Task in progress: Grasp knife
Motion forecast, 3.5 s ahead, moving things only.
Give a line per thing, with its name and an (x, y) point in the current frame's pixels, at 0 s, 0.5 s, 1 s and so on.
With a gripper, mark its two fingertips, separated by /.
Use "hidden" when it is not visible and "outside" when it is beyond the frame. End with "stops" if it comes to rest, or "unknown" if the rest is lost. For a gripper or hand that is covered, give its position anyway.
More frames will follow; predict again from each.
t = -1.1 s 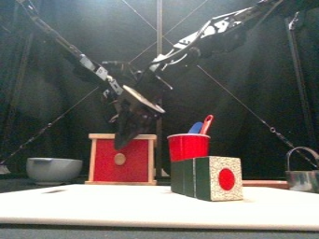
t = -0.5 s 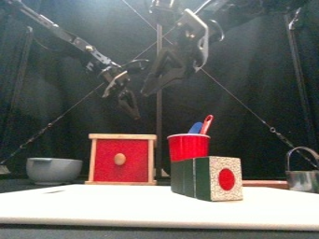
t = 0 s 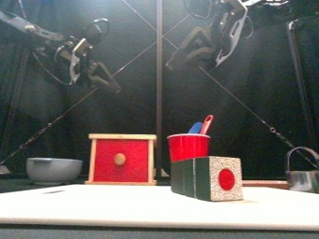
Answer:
robot's left gripper: (114, 83)/(114, 83) (103, 70)/(103, 70) (104, 70)/(104, 70) (107, 68)/(107, 68) (107, 67)/(107, 67) (107, 68)/(107, 68) (106, 69)/(106, 69) (105, 71)/(105, 71)
robot's right gripper: (175, 61)/(175, 61) (178, 60)/(177, 61) (187, 62)/(187, 63) (211, 92)/(212, 93) (217, 86)/(230, 101) (209, 100)/(221, 115) (202, 111)/(214, 126) (199, 117)/(210, 130)

